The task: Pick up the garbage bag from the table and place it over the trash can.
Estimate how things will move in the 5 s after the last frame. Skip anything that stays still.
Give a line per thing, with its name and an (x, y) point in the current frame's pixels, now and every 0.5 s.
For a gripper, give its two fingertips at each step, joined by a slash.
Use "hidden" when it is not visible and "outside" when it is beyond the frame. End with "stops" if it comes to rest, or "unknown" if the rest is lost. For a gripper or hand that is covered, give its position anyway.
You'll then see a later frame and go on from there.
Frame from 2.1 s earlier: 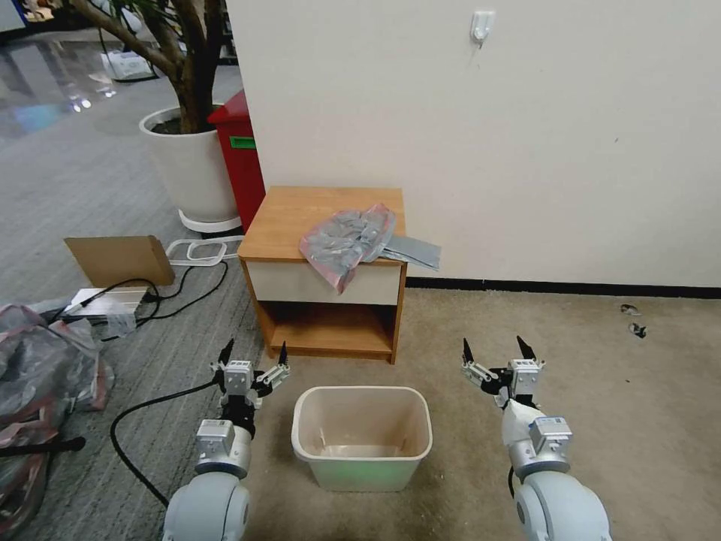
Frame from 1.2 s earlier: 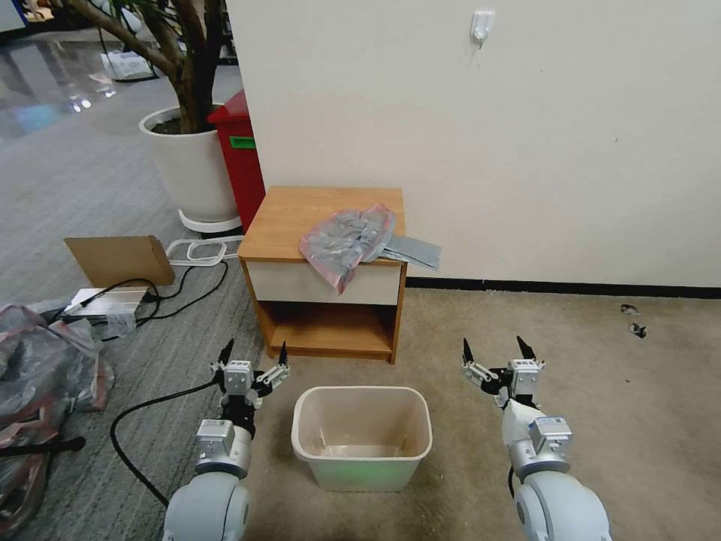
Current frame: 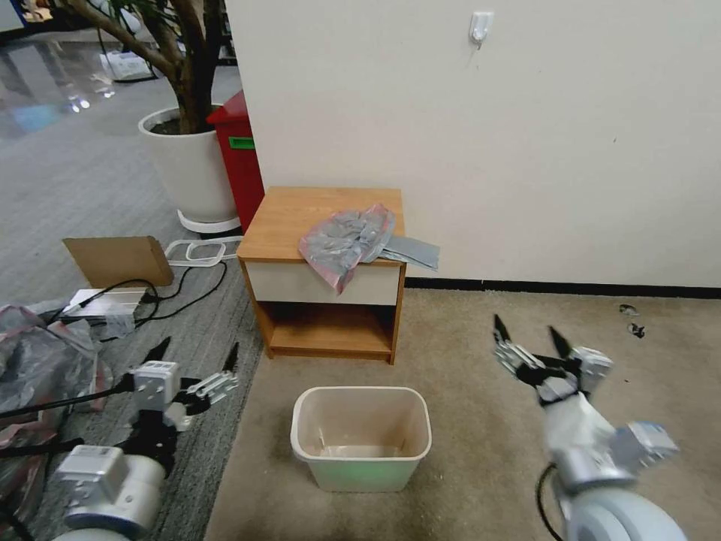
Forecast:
gray garbage bag with pink trim: (358, 243) (358, 243) (358, 243) (358, 243) (353, 255) (343, 286) (318, 391) (313, 427) stops
robot's left gripper: (173, 341)/(239, 346) (159, 346)/(227, 349) (155, 350)/(225, 353) (161, 354)/(230, 358) (162, 354)/(232, 358) (160, 353)/(229, 357) (157, 349)/(228, 353) (157, 344)/(228, 347) (161, 344)/(231, 348) (177, 350)/(243, 354) (250, 372)/(307, 381)
robot's right gripper: (553, 330)/(499, 318) (468, 296)/(451, 268) (434, 280)/(425, 248) (426, 267)/(421, 243) (423, 257)/(421, 251) (414, 274)/(414, 274) (358, 360)/(358, 360) (382, 397)/(382, 397) (409, 409)/(393, 401) (434, 409)/(397, 389) (458, 390)/(415, 369)

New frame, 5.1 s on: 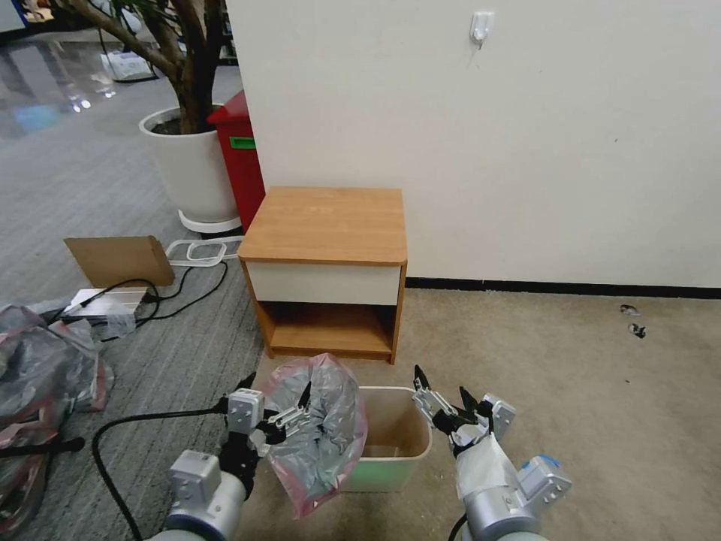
gray garbage bag with pink trim: (312, 431) (312, 431) (316, 430) (321, 427) (320, 424) (320, 416) (323, 394) (324, 390) (325, 392) (332, 394) (347, 385)
pale green trash can: (362, 437) (362, 437) (362, 437) (361, 435) (358, 431) (357, 421) (363, 395) (371, 390) (372, 391) (371, 395) (372, 399)
robot's left gripper: (256, 377)/(310, 386) (279, 390)/(307, 394) (288, 403)/(312, 406) (287, 412)/(308, 414) (295, 421)/(303, 421) (291, 394)/(294, 395) (297, 366)/(300, 367) (300, 361)/(303, 362) (301, 361)/(304, 362) (297, 368)/(300, 368) (303, 373)/(306, 373)
robot's right gripper: (460, 389)/(417, 368) (468, 396)/(423, 375) (473, 402)/(428, 381) (480, 401)/(434, 380) (479, 395)/(432, 377) (431, 386)/(381, 385) (384, 390)/(335, 391) (379, 385)/(343, 381) (368, 380)/(359, 379) (377, 367)/(376, 367) (394, 329)/(393, 329)

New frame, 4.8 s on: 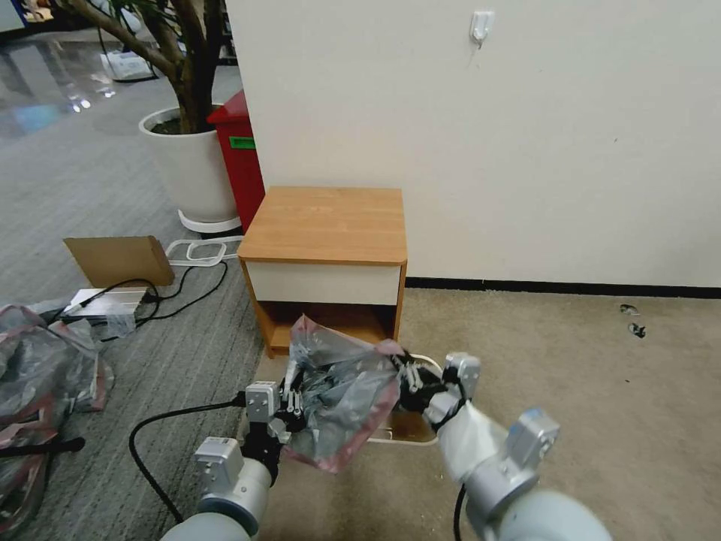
gray garbage bag with pink trim: (340, 393) (357, 373) (364, 369) (365, 367) (354, 356) (335, 336) (340, 331) stops
pale green trash can: (370, 398) (376, 401) (376, 391) (374, 384) (358, 370) (340, 347) (343, 342) stops
robot's left gripper: (298, 372)/(302, 372) (307, 373)/(310, 374) (306, 368)/(309, 368) (308, 366)/(311, 366) (290, 361)/(293, 361) (276, 343)/(279, 343) (280, 335)/(283, 334) (284, 336)/(287, 336) (286, 339)/(289, 339) (280, 338)/(283, 337) (278, 335)/(281, 334)
robot's right gripper: (388, 346)/(388, 346) (411, 306)/(410, 306) (437, 316)/(437, 316) (442, 321)/(437, 321) (454, 332)/(426, 328) (395, 356)/(349, 362) (388, 359)/(343, 358) (364, 347)/(332, 341) (354, 344)/(346, 342) (368, 350)/(368, 350) (382, 358)/(382, 358)

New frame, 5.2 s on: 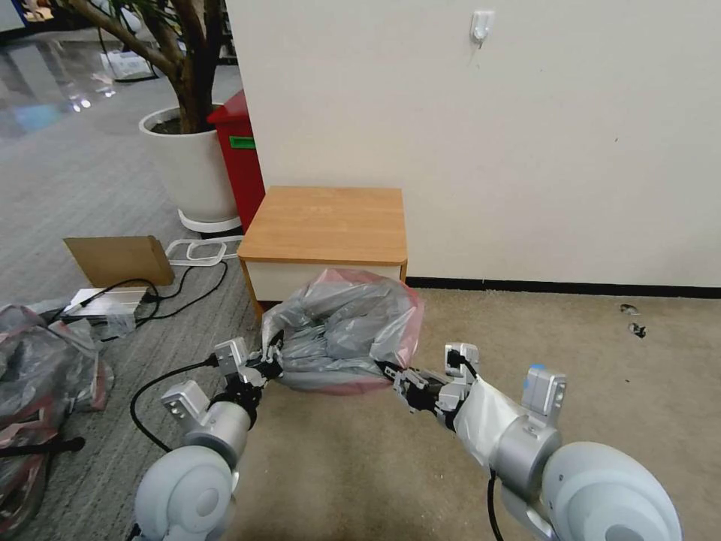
gray garbage bag with pink trim: (345, 331) (347, 331) (349, 330) (351, 327) (354, 326) (362, 325) (368, 329) stops
pale green trash can: (342, 340) (345, 339) (348, 338) (350, 336) (353, 335) (358, 341) (363, 342) (365, 340) (365, 338) stops
robot's left gripper: (280, 334)/(282, 333) (276, 333)/(279, 332) (287, 336)/(290, 335) (291, 334)/(294, 332) (294, 333)/(297, 331) (300, 337)/(302, 336) (306, 341)/(308, 340) (305, 332)/(307, 331) (306, 331)/(307, 329) (308, 337)/(309, 336) (313, 333)/(315, 331)
robot's right gripper: (387, 363)/(378, 363) (448, 348)/(417, 342) (452, 291)/(408, 283) (439, 295)/(401, 287) (426, 288)/(413, 285) (431, 275)/(430, 275) (453, 292)/(453, 292) (449, 316)/(449, 316) (444, 324)/(444, 324) (434, 319)/(434, 319) (429, 318)/(429, 318)

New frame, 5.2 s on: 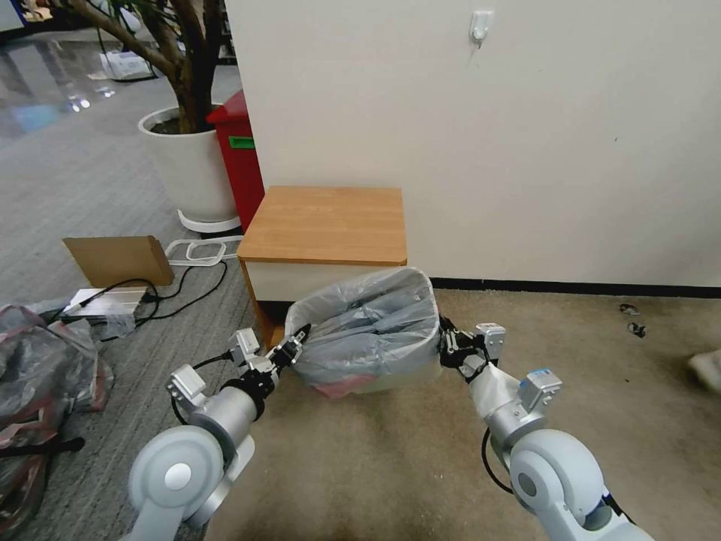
gray garbage bag with pink trim: (365, 330) (367, 332) (367, 332) (363, 333) (357, 338) (351, 343) (350, 352) (353, 355) (353, 354) (356, 352) (362, 351)
pale green trash can: (365, 334) (367, 335) (367, 335) (364, 337) (358, 341) (352, 346) (350, 353) (353, 356) (353, 355) (356, 354) (362, 353)
robot's left gripper: (312, 333)/(314, 331) (314, 331)/(316, 329) (313, 332)/(315, 329) (306, 336)/(308, 334) (296, 330)/(298, 329) (292, 337)/(294, 335) (290, 339)/(292, 339) (294, 334)/(297, 334) (294, 328)/(297, 328) (298, 322)/(301, 323) (306, 321)/(309, 322)
robot's right gripper: (431, 316)/(431, 316) (433, 325)/(433, 325) (437, 326)/(436, 326) (457, 315)/(436, 313) (465, 329)/(434, 320) (491, 299)/(460, 288) (387, 277)/(350, 301) (327, 330)/(319, 342) (332, 342)/(332, 342) (334, 336)/(334, 336) (337, 332)/(337, 332)

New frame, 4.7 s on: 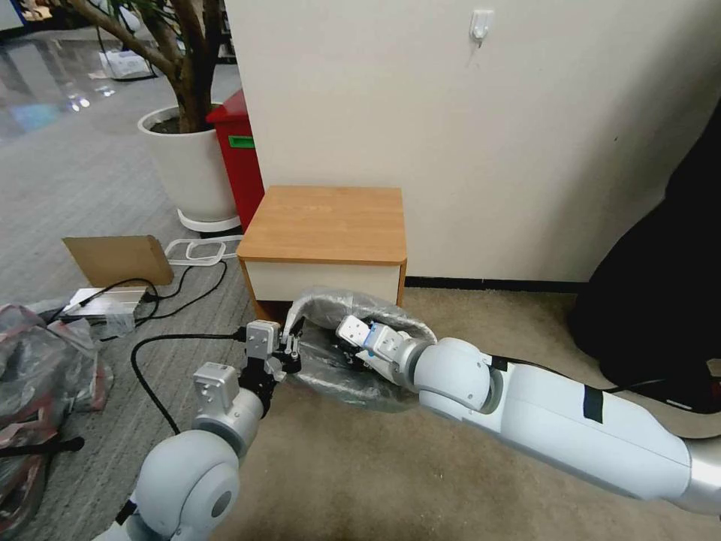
gray garbage bag with pink trim: (358, 351) (365, 352) (371, 348) (375, 353) (376, 355) (373, 358) (370, 361) (369, 374) (378, 405) (389, 425) (389, 429)
pale green trash can: (358, 353) (365, 354) (370, 351) (373, 355) (374, 357) (372, 360) (370, 363) (369, 379) (377, 414) (387, 433) (389, 437)
robot's left gripper: (300, 319)/(303, 320) (309, 322)/(312, 322) (313, 317)/(316, 317) (319, 319)/(321, 320) (319, 320)/(322, 320) (307, 325)/(310, 325) (311, 333)/(314, 334) (307, 358)/(310, 358) (322, 408)/(324, 408) (327, 424)/(334, 422) (303, 417)/(336, 413)
robot's right gripper: (336, 334)/(336, 334) (337, 333)/(337, 333) (341, 335)/(340, 335) (345, 344)/(345, 345) (346, 346)/(346, 346) (340, 349)/(340, 349) (331, 348)/(331, 348) (356, 308)/(356, 308) (467, 296)/(437, 300) (495, 316)/(440, 319) (499, 324)/(444, 326)

